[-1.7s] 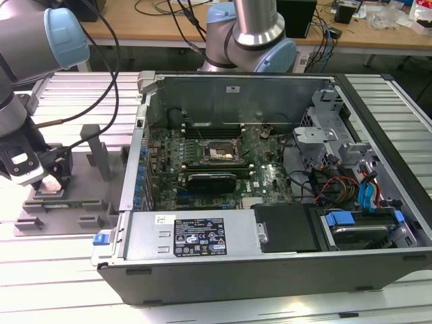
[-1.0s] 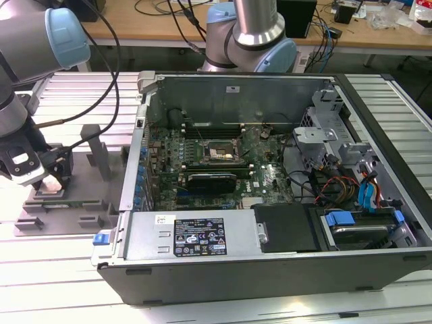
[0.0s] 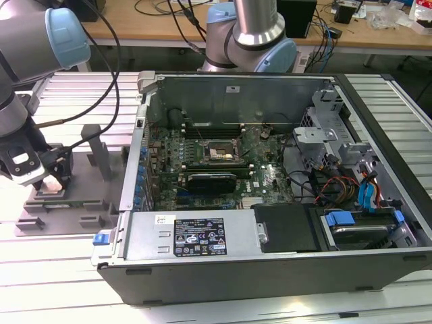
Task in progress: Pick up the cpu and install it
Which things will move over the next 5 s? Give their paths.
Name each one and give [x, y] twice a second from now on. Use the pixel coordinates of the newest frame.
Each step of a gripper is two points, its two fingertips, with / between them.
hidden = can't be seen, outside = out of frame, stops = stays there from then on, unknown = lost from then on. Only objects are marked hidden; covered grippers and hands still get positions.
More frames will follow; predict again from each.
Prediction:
square silver CPU chip: [50, 186] [50, 186] [50, 185] [49, 184] [47, 181] [42, 174] [39, 169] [37, 166] [34, 163] [30, 158] [26, 153]
gripper: [70, 186]/[48, 188] [70, 185]/[48, 187] [70, 185]/[48, 187] [69, 184]/[47, 186] [68, 183]/[46, 185] [65, 179]/[43, 180] [61, 172]/[37, 173] [59, 169]/[35, 171] [58, 167]/[33, 168] [55, 162]/[30, 163] [52, 157]/[26, 159]

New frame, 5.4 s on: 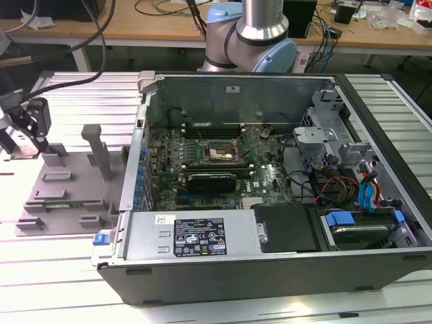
square silver CPU chip: [23, 149] [19, 143] [15, 137] [11, 130] [7, 124] [2, 109] [0, 100] [0, 97] [0, 97] [6, 97] [18, 97]
gripper: [49, 153]/[23, 155] [46, 148]/[19, 150] [42, 143]/[15, 144] [38, 136]/[10, 138] [33, 128]/[4, 130] [26, 117]/outside [18, 106]/outside [18, 104]/outside [21, 104]/outside [34, 104]/[2, 106] [44, 104]/[13, 105]

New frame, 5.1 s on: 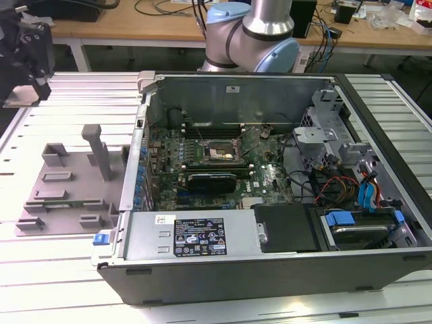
square silver CPU chip: [21, 97] [30, 97] [39, 96] [47, 96] [55, 96] [67, 96] [81, 96] [94, 95] [108, 95] [124, 95] [144, 95]
gripper: [46, 104]/[15, 105] [57, 104]/[26, 105] [64, 104]/[34, 105] [72, 104]/[41, 105] [78, 104]/[47, 105] [87, 103]/[57, 105] [97, 103]/[67, 105] [115, 103]/[85, 104] [129, 103]/[99, 104] [140, 103]/[111, 104] [160, 103]/[131, 104]

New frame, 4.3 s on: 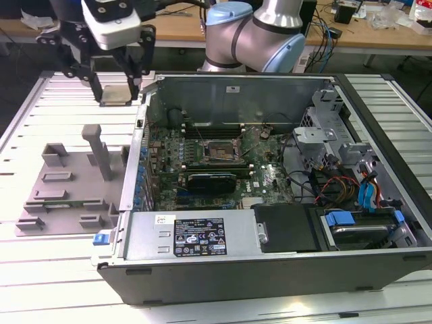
square silver CPU chip: [116, 95] [136, 95] [155, 95] [177, 95] [199, 95] [212, 95] [220, 95] [222, 101] [225, 108] [231, 109] [235, 109]
gripper: [136, 103]/[106, 104] [152, 103]/[123, 104] [171, 102]/[142, 104] [194, 102]/[166, 103] [209, 102]/[180, 103] [228, 101]/[200, 103] [233, 101]/[206, 103] [233, 105]/[206, 107] [236, 113]/[210, 114] [242, 115]/[216, 116] [246, 115]/[220, 117]

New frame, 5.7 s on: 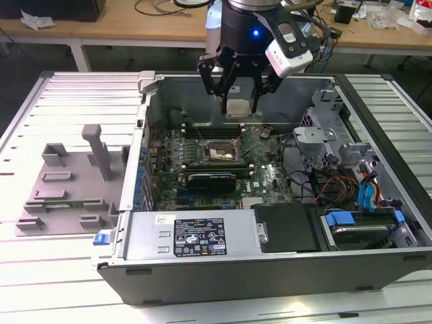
square silver CPU chip: [238, 108] [234, 106] [231, 107] [229, 109] stops
gripper: [250, 113]/[225, 114] [245, 109]/[222, 111] [242, 110]/[219, 111] [240, 113]/[217, 114] [239, 112]/[217, 113] [239, 112]/[217, 113] [239, 112]/[217, 113] [239, 112]/[217, 114] [239, 113]/[217, 113] stops

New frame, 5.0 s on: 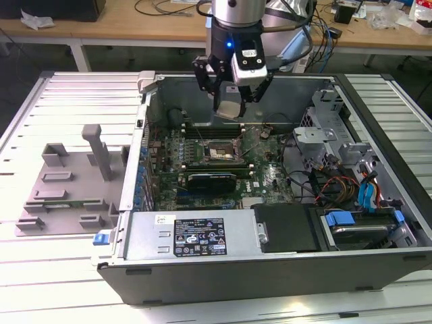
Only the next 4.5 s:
gripper: [240, 116]/[218, 112] [240, 117]/[219, 111] [240, 119]/[220, 111] [239, 120]/[221, 110] [238, 121]/[223, 110] [237, 123]/[224, 110] [236, 124]/[226, 110] [234, 125]/[227, 110] stops

